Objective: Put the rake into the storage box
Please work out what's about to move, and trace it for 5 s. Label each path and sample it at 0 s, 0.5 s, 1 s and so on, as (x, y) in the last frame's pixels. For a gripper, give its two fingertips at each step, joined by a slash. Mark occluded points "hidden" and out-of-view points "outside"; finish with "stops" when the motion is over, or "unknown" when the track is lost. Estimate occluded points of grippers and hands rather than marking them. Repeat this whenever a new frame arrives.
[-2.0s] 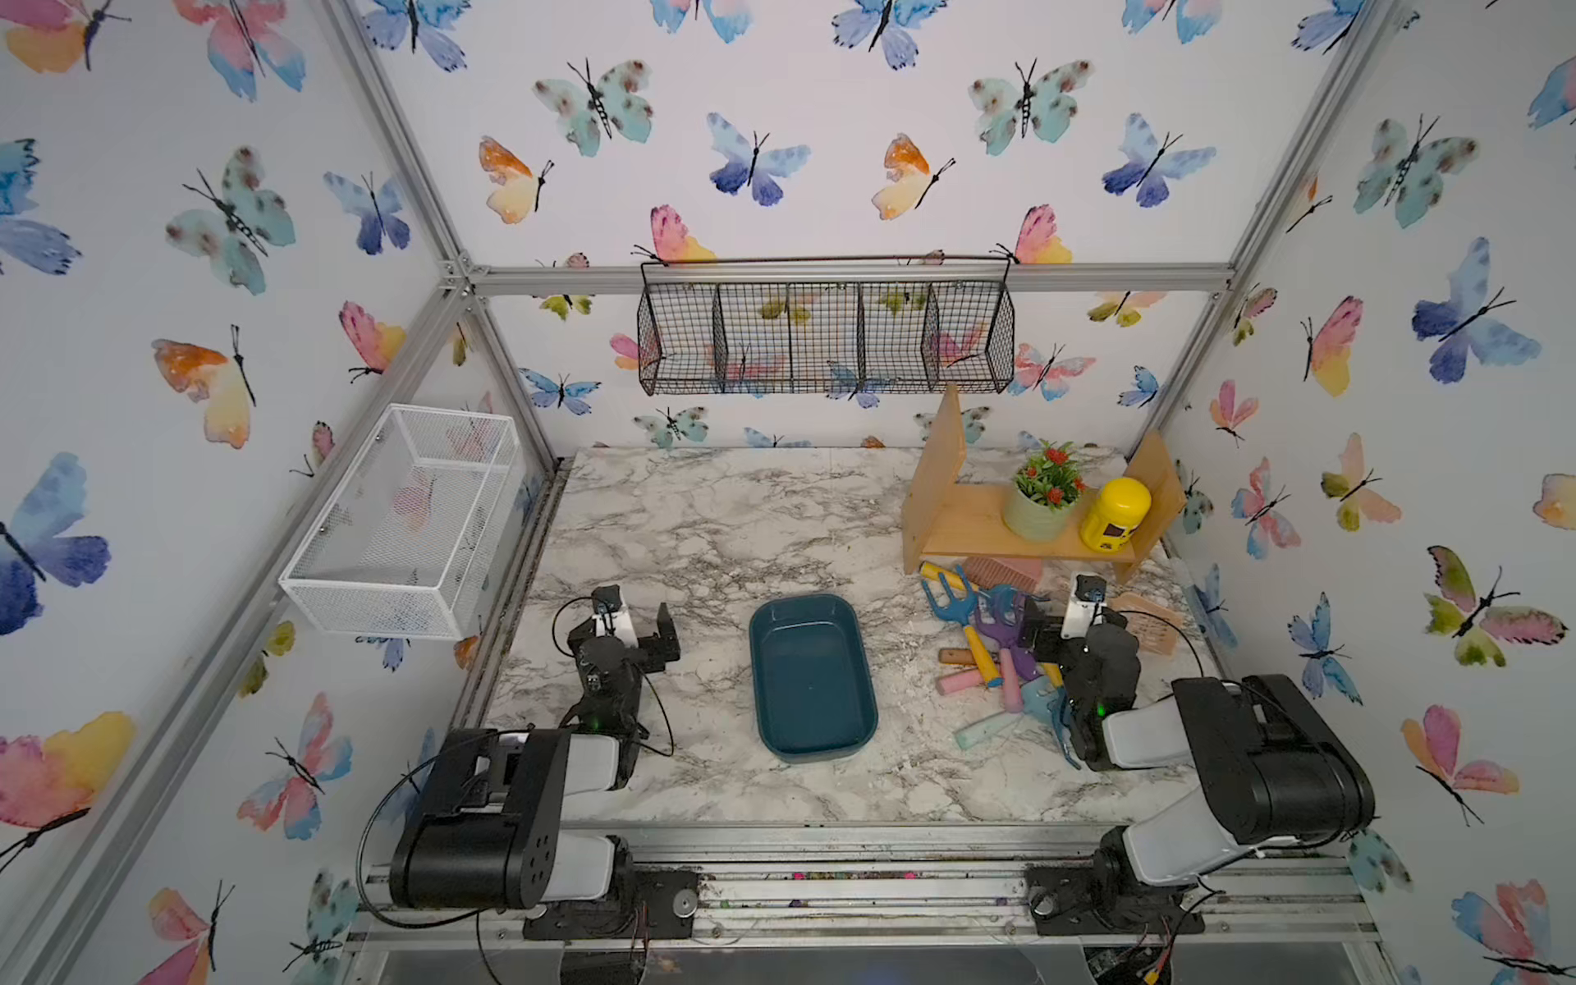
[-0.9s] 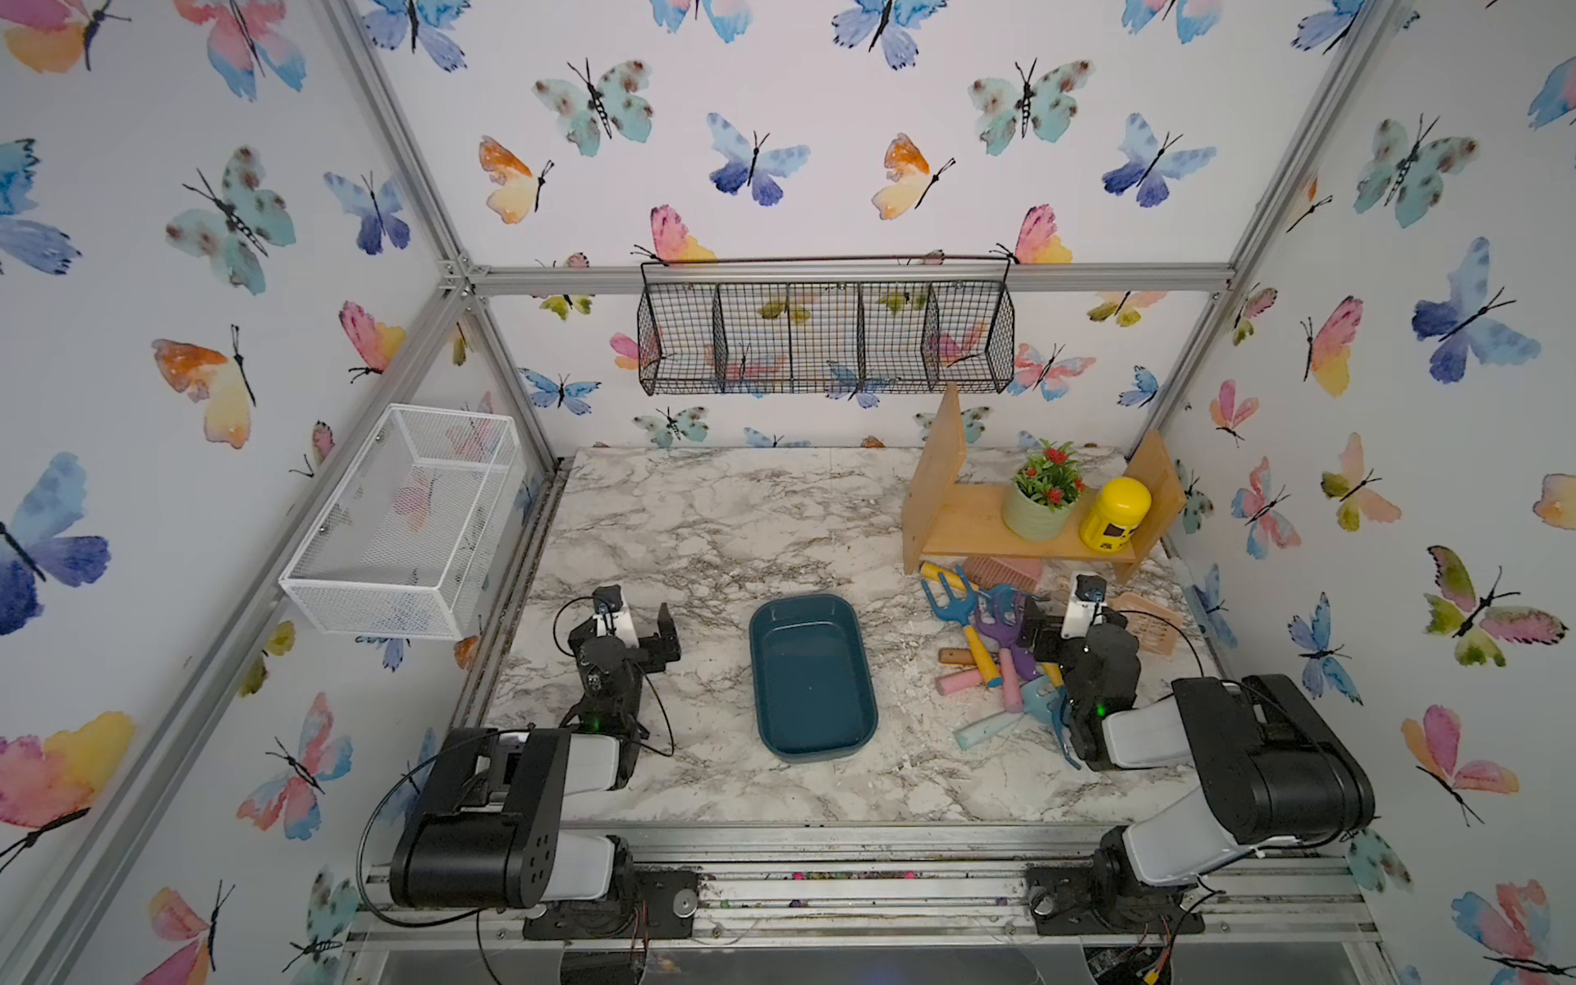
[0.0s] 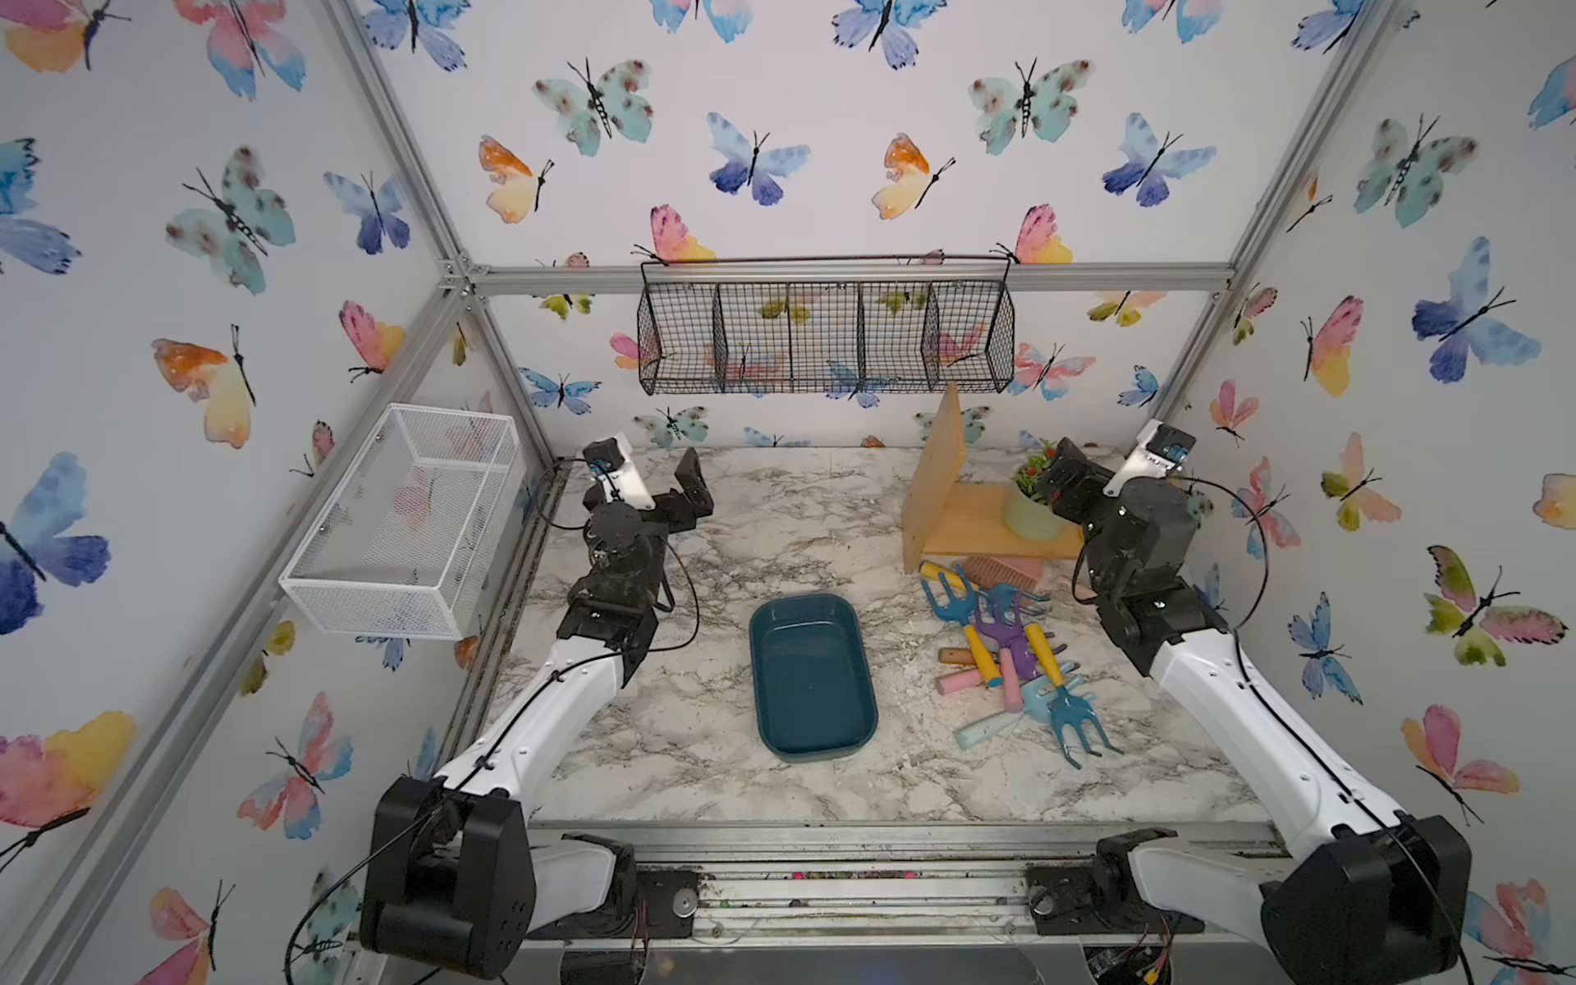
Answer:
blue fork with yellow handle: (965, 628) (965, 628) (965, 628) (965, 628) (960, 628) (918, 606) (876, 584) (857, 582) (822, 628) (807, 676) (803, 682)
left gripper: (626, 456)/(692, 448) (756, 537)/(813, 532) (797, 547)/(835, 551) (781, 547)/(808, 547) (783, 547)/(813, 544) (812, 550)/(833, 552) (840, 553)/(853, 559) (850, 553)/(858, 560) (817, 586)/(823, 595) (806, 628)/(811, 637) (792, 592)/(797, 619)
right gripper: (1061, 441)/(1125, 458) (1000, 507)/(1054, 510) (962, 583)/(999, 589) (953, 639)/(989, 634) (958, 650)/(973, 648) (914, 630)/(929, 632) (869, 610)/(886, 616) (853, 606)/(869, 615) (854, 570)/(871, 586) (876, 544)/(885, 570) (894, 557)/(899, 586)

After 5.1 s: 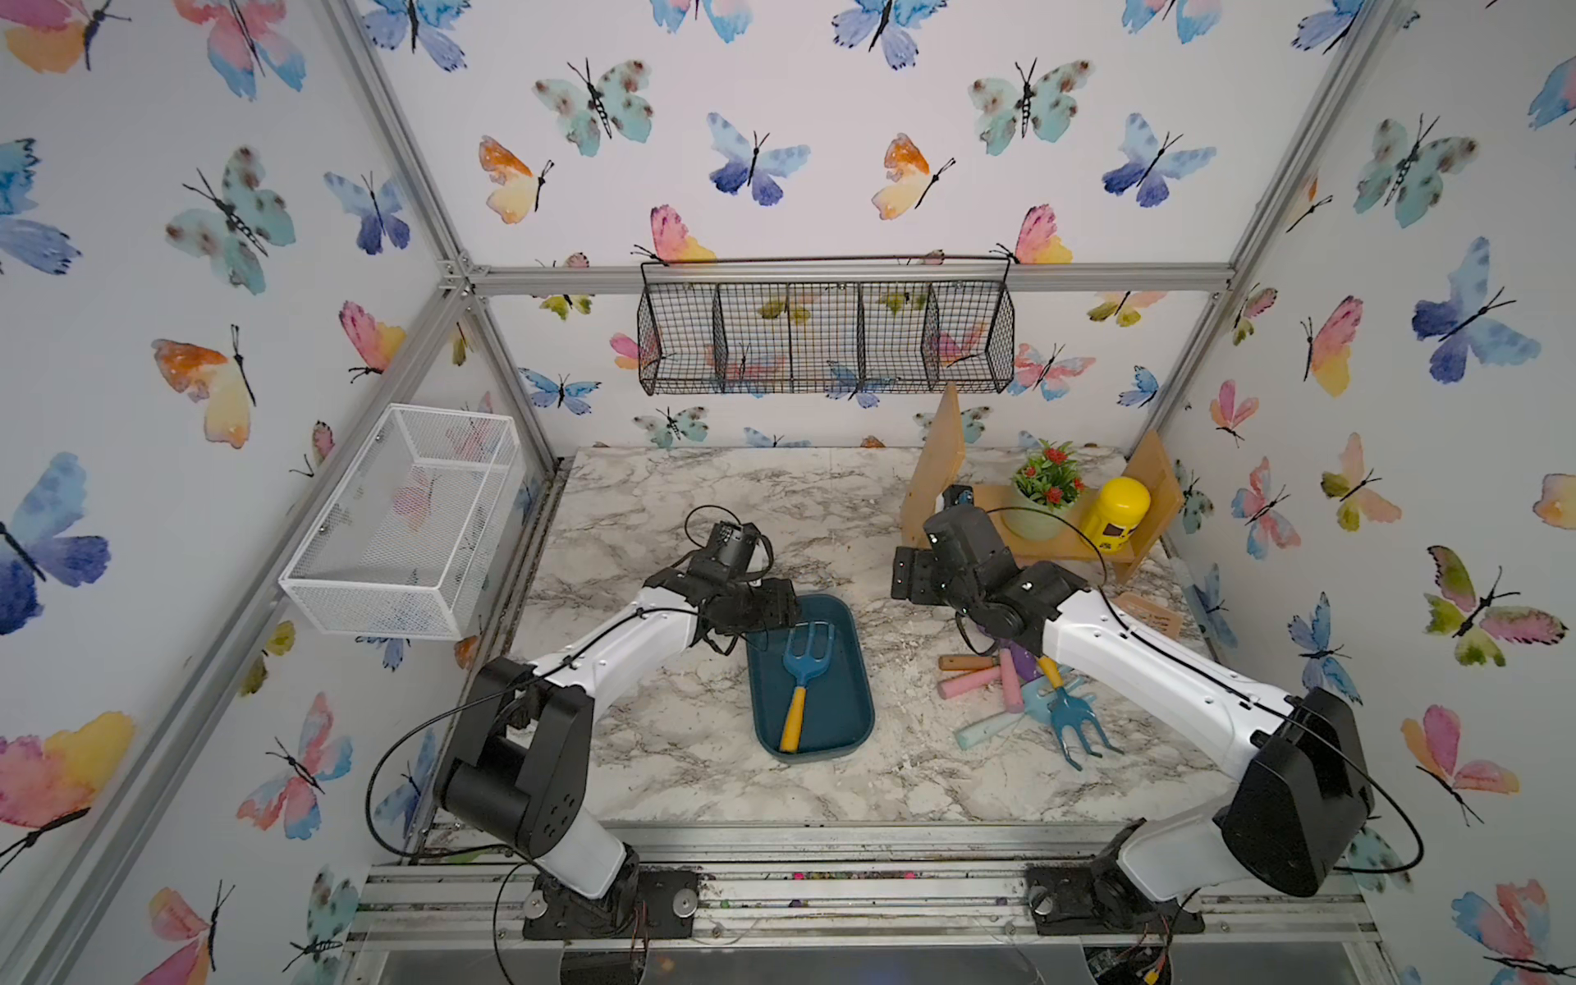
teal storage box: (810, 675) (809, 675) (802, 657) (798, 640) stops
blue fork with yellow handle: (803, 682) (800, 682) (797, 663) (795, 645) stops
purple rake with pink handle: (1005, 648) (1005, 648) (1005, 648) (1005, 648) (1005, 648) (995, 634) (951, 604) (879, 581) (862, 576) (837, 606) (808, 640)
left gripper: (791, 586)/(795, 616) (755, 617)/(768, 626) (747, 619)/(767, 614) (747, 597)/(774, 588) (744, 598)/(779, 585) (764, 580)/(791, 580) (812, 546)/(825, 566) (852, 532)/(867, 547) (850, 549)/(857, 557) (829, 573)/(835, 579) (803, 598)/(810, 606)
right gripper: (896, 559)/(901, 589) (893, 564)/(898, 593) (897, 574)/(901, 604) (929, 614)/(947, 633) (975, 672)/(1012, 676) (978, 672)/(1008, 674) (944, 642)/(962, 644) (879, 621)/(894, 630) (857, 630)/(872, 638) (861, 616)/(876, 629) (867, 598)/(882, 618)

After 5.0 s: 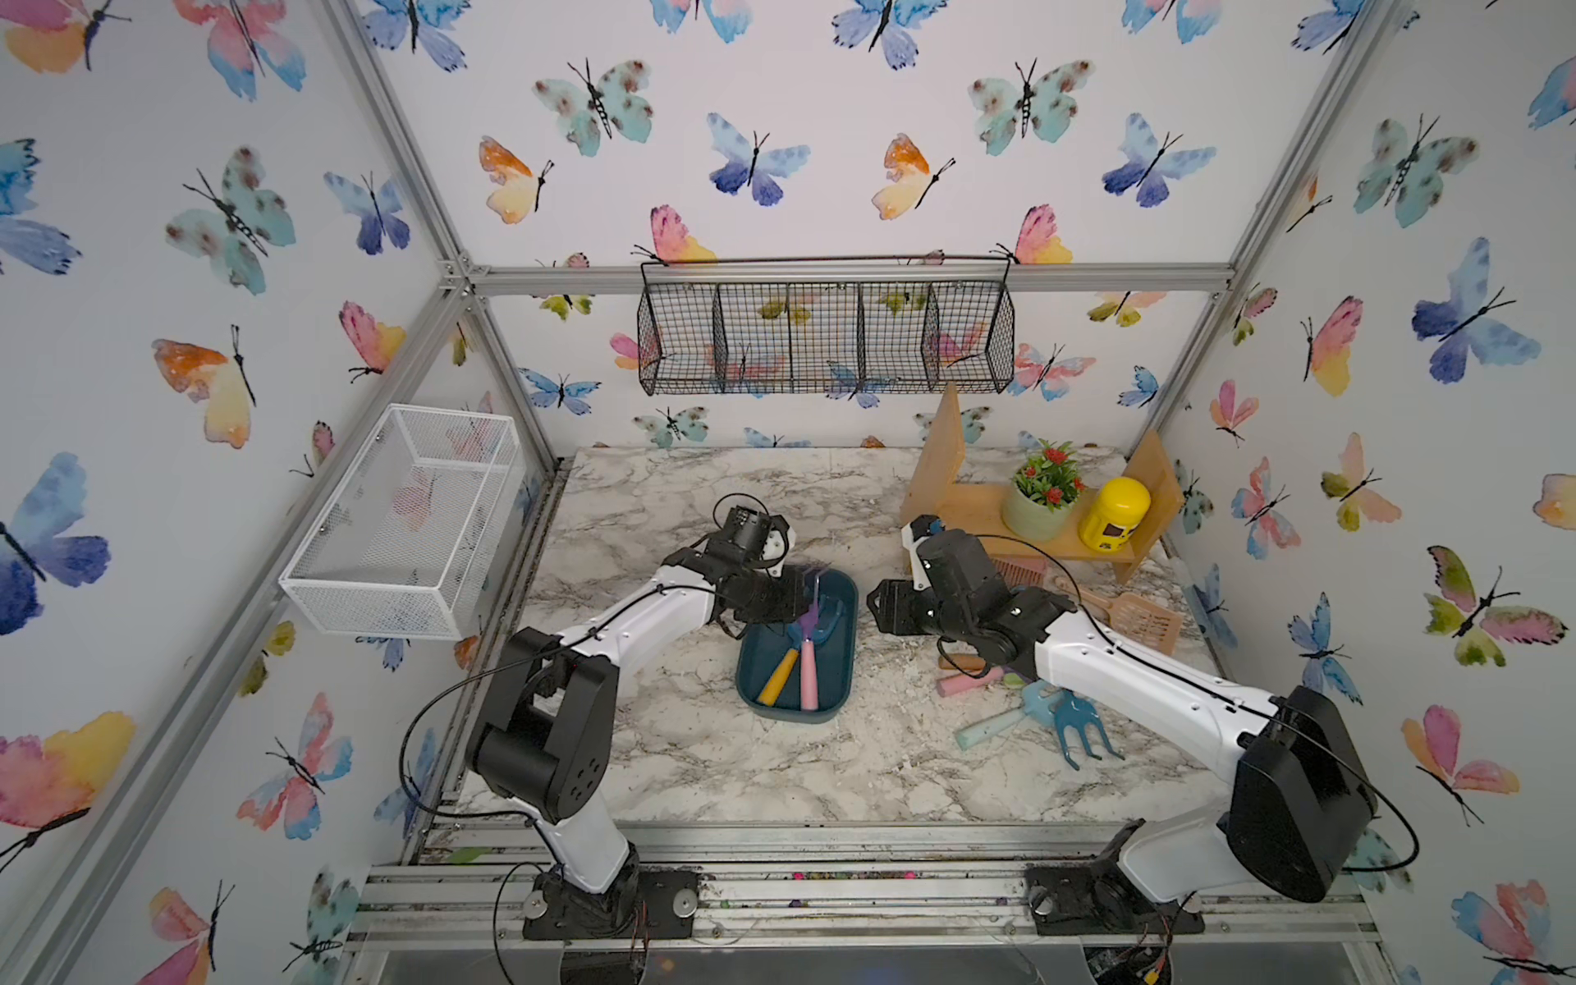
purple rake with pink handle: (997, 675) (997, 675) (997, 675) (997, 675) (996, 677) (1002, 689) (979, 655) (952, 614) (906, 605) (872, 605) (845, 612)
left gripper: (803, 598)/(810, 606) (808, 614)/(825, 608) (815, 583)/(829, 599) (818, 571)/(830, 596) (818, 574)/(830, 598) (818, 574)/(830, 598) (828, 567)/(844, 592) (840, 559)/(861, 584) (850, 547)/(878, 574) (852, 550)/(876, 570) (841, 568)/(853, 578)
right gripper: (867, 598)/(882, 618) (890, 598)/(902, 625) (951, 635)/(982, 662) (975, 655)/(1015, 687) (967, 669)/(1006, 694) (978, 687)/(1002, 704) (962, 657)/(981, 670) (939, 618)/(956, 631) (893, 611)/(910, 622) (861, 608)/(878, 619) (853, 601)/(864, 618)

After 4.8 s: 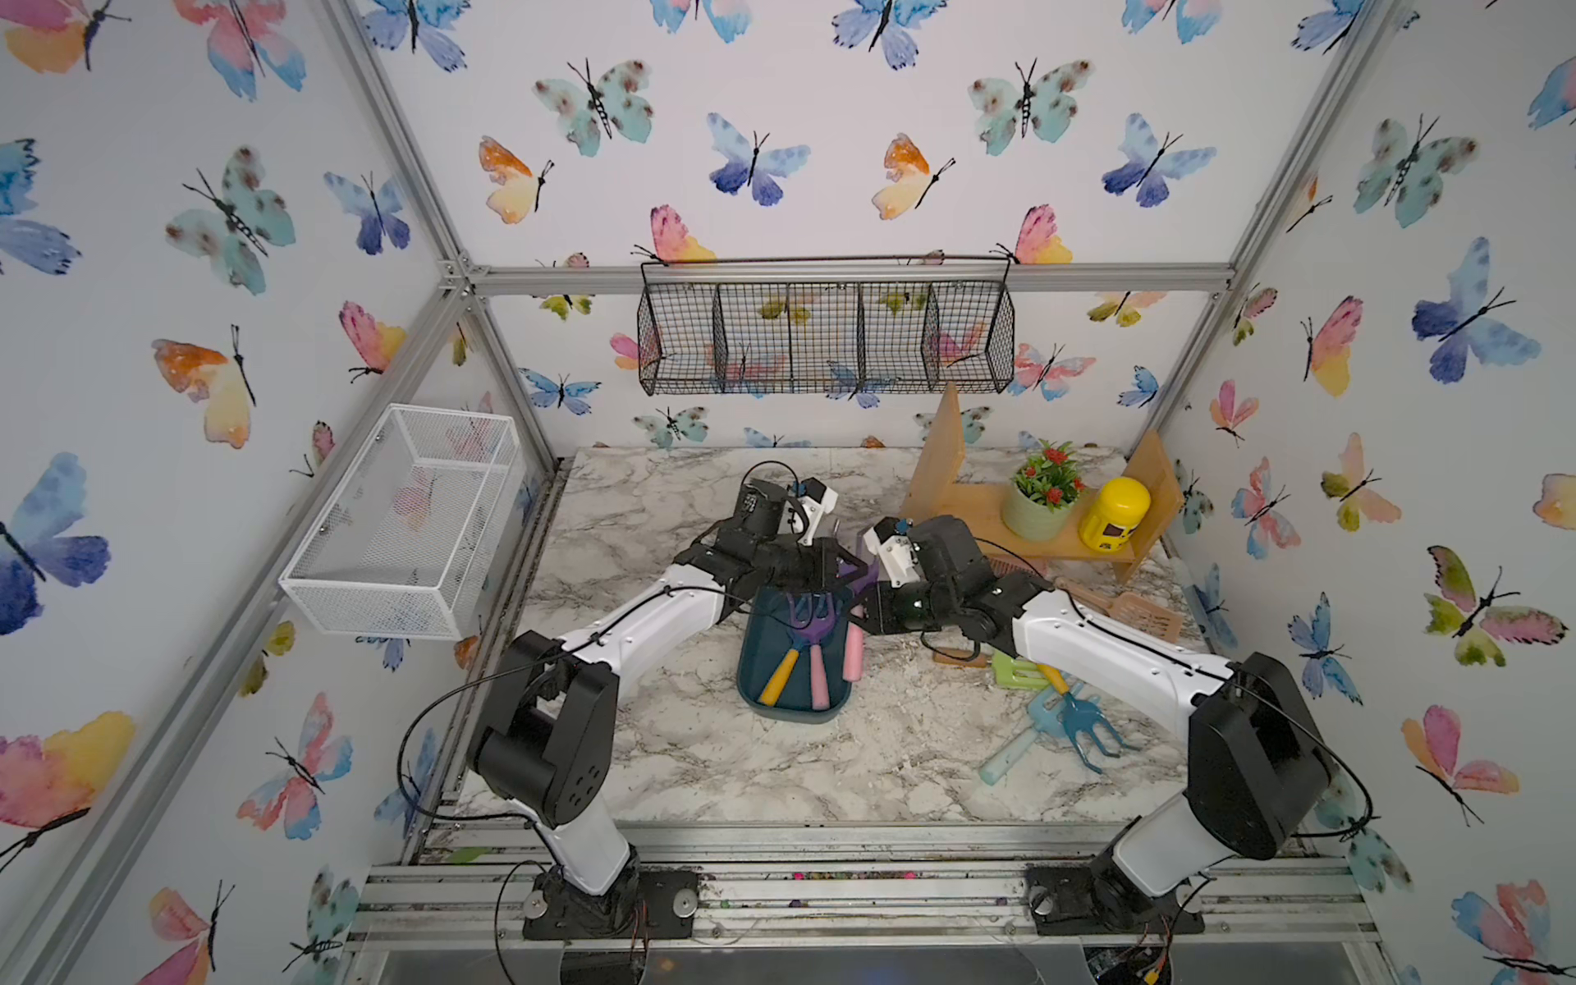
purple rake with pink handle: (855, 608) (830, 618) (812, 634) (803, 643) stops
light blue hand fork: (1032, 731) (1032, 731) (1032, 731) (1032, 731) (1032, 731) (1032, 731) (1032, 734) (1000, 701) (958, 636) (911, 597) (875, 600)
left gripper: (852, 561)/(867, 571) (825, 579)/(832, 589) (804, 598)/(813, 608) (797, 596)/(809, 612) (797, 580)/(810, 603) (797, 574)/(809, 598) (795, 577)/(807, 601) (795, 579)/(807, 603) (811, 575)/(825, 599) (839, 568)/(863, 592) (847, 561)/(873, 583)
right gripper: (850, 611)/(864, 621) (857, 586)/(864, 613) (860, 591)/(870, 617) (868, 595)/(878, 621) (914, 618)/(934, 640) (969, 670)/(1007, 691) (992, 725)/(1025, 744) (983, 719)/(1003, 728) (944, 666)/(961, 675) (898, 625)/(916, 635) (868, 630)/(884, 639)

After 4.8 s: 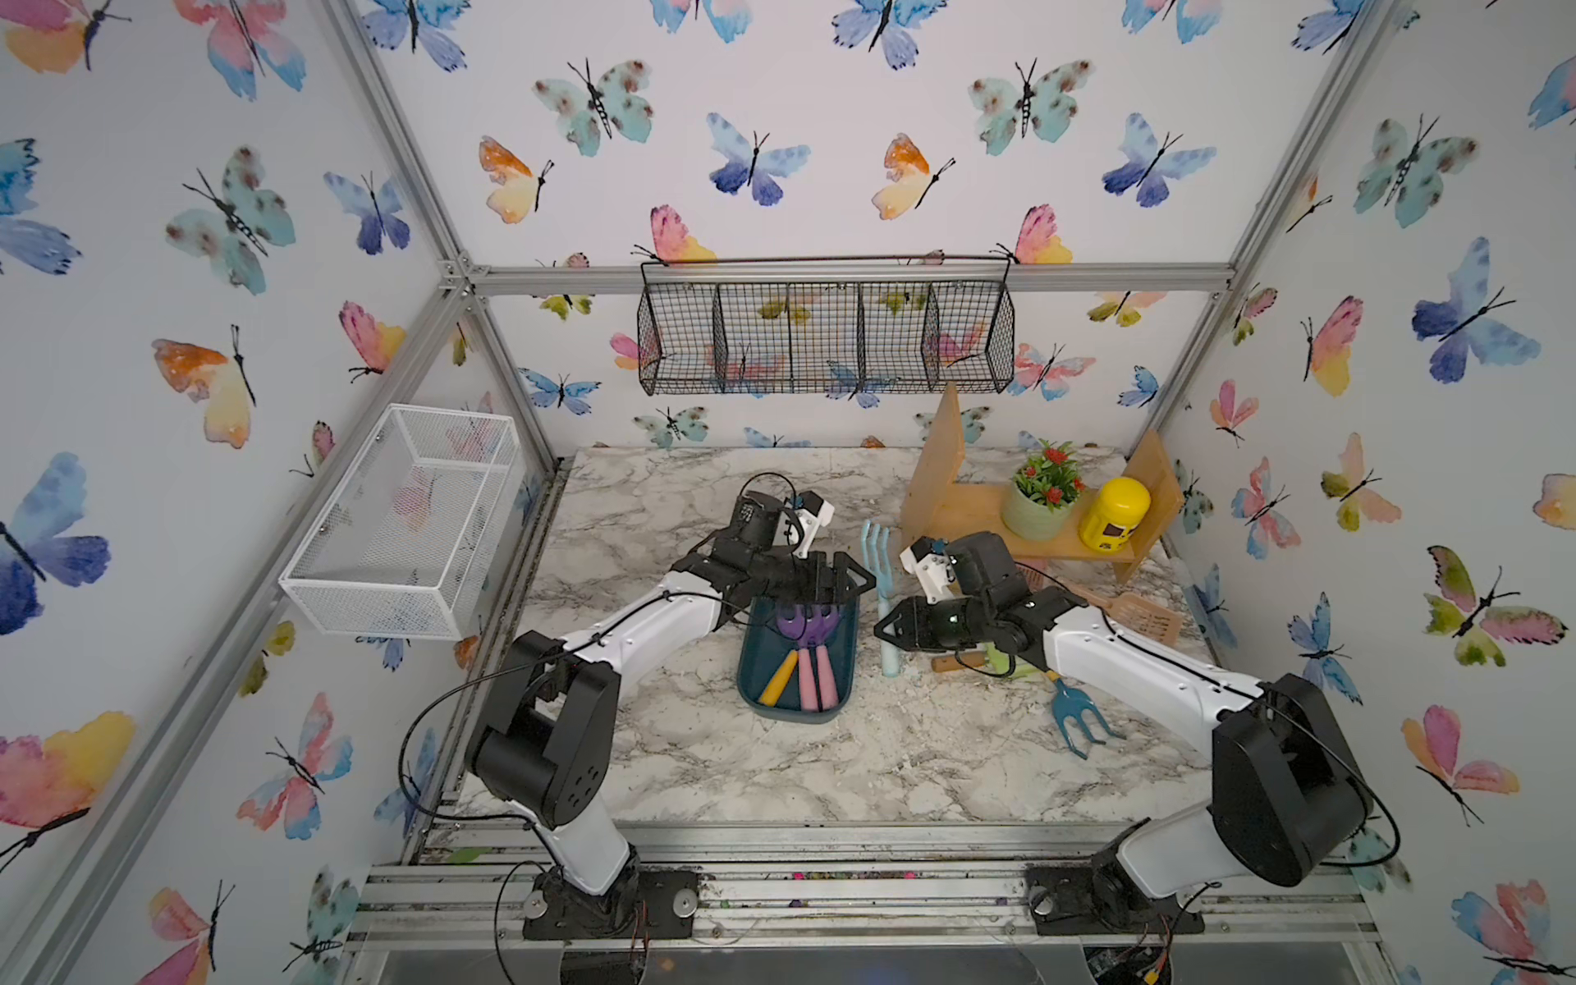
light blue hand fork: (884, 596) (862, 605) (838, 608) (819, 614) (812, 641) stops
left gripper: (847, 557)/(877, 581) (847, 569)/(867, 585) (840, 575)/(851, 584) (819, 583)/(828, 592) (814, 602)/(827, 611) (801, 591)/(815, 608) stops
right gripper: (874, 628)/(891, 638) (858, 632)/(874, 642) (850, 630)/(860, 645) (859, 618)/(862, 645) (859, 618)/(862, 645) (925, 621)/(948, 646) (987, 626)/(1030, 651) (1003, 649)/(1050, 675) (1007, 657)/(1054, 690) stops

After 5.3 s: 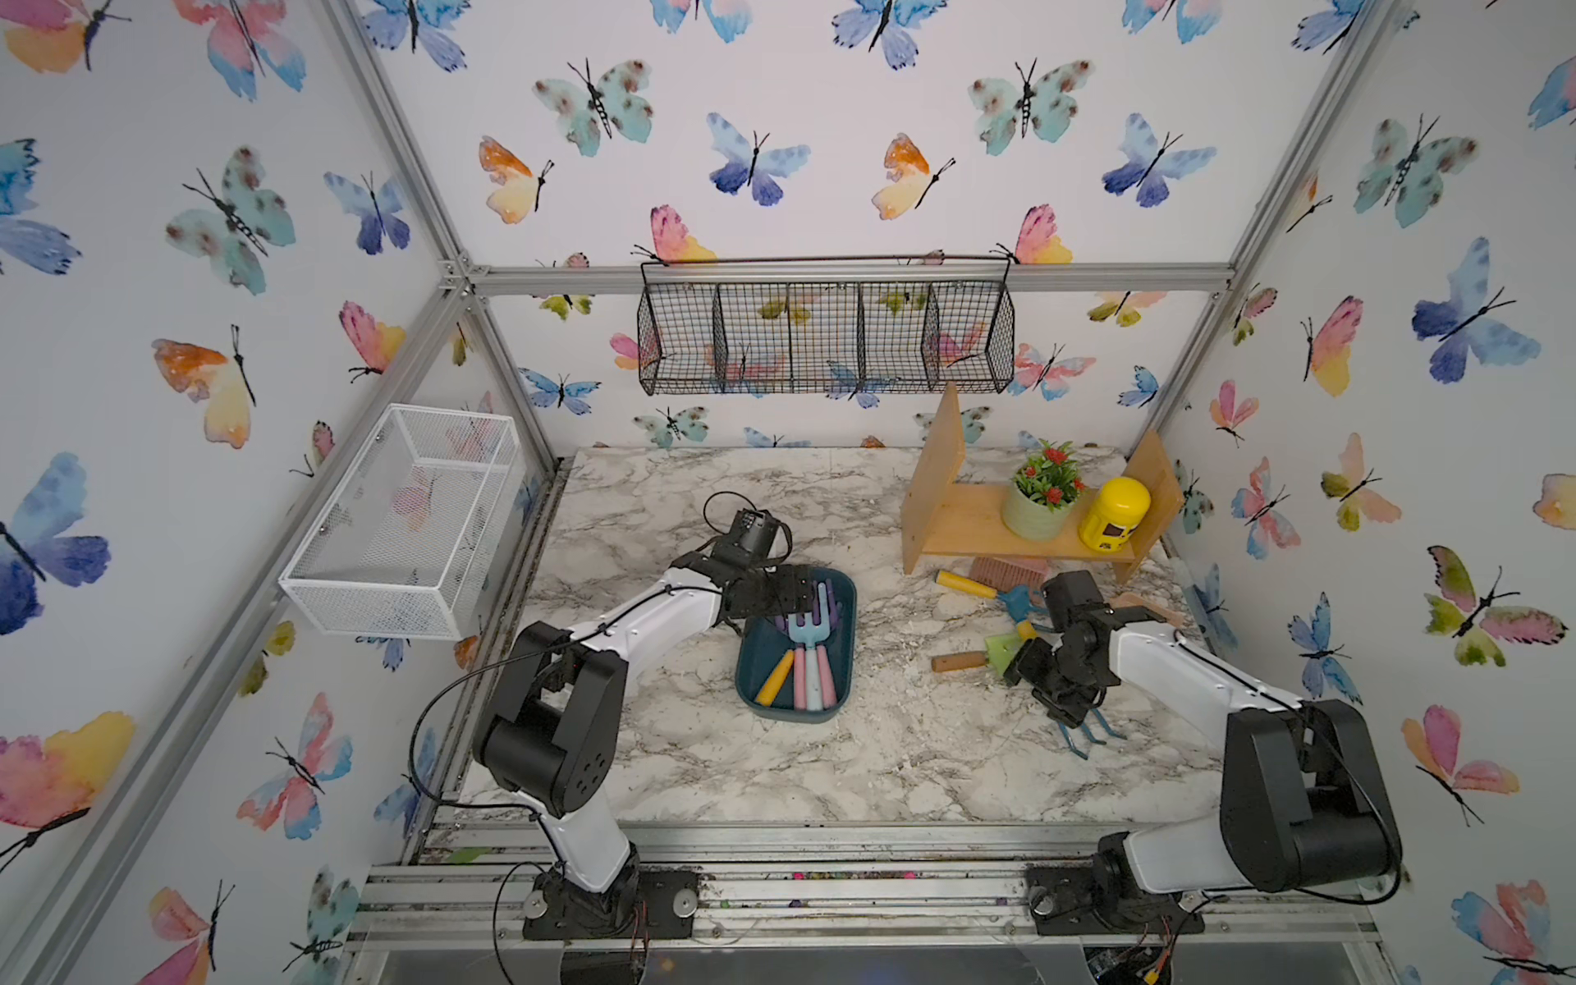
blue claw rake with yellow handle: (1061, 687) (1076, 691) (1088, 689) (1091, 687) (1091, 689) (1080, 694) (1064, 723) stops
right gripper: (1007, 677)/(1054, 714) (1053, 683)/(1098, 727) (1074, 667)/(1116, 713) (1076, 657)/(1120, 706) (1070, 641)/(1108, 680) (1056, 646)/(1093, 681) (1041, 688)/(1080, 720) (1055, 716)/(1093, 750) (1064, 727)/(1099, 764) (1074, 727)/(1110, 764) (1071, 702)/(1101, 739)

